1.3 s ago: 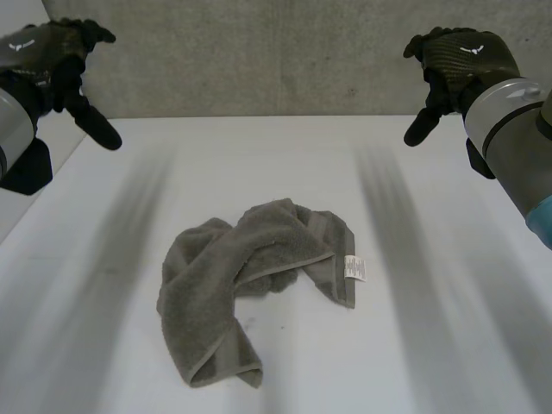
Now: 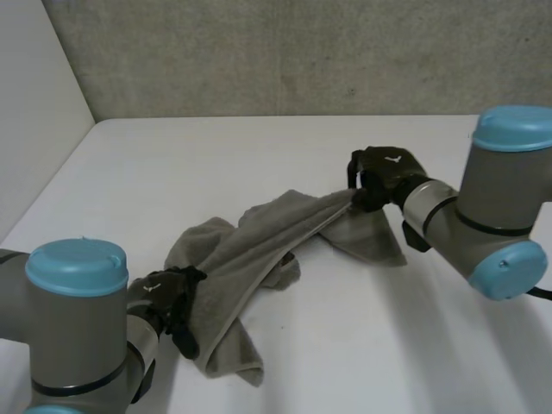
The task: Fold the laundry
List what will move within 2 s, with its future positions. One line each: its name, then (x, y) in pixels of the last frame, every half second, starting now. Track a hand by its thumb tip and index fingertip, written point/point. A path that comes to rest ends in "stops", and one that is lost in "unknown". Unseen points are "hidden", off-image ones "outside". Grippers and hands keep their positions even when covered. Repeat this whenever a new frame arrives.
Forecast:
gray towel: (262, 268) (254, 234) (246, 200) (276, 228) (279, 229)
left hand: (191, 354)/(204, 277) (186, 284)/(195, 235) (180, 214)/(187, 194) (160, 258)/(188, 202) (152, 284)/(175, 235)
right hand: (356, 203)/(353, 191) (361, 203)/(354, 189) (366, 203)/(355, 187) (396, 251)/(386, 236) (405, 254)/(396, 240)

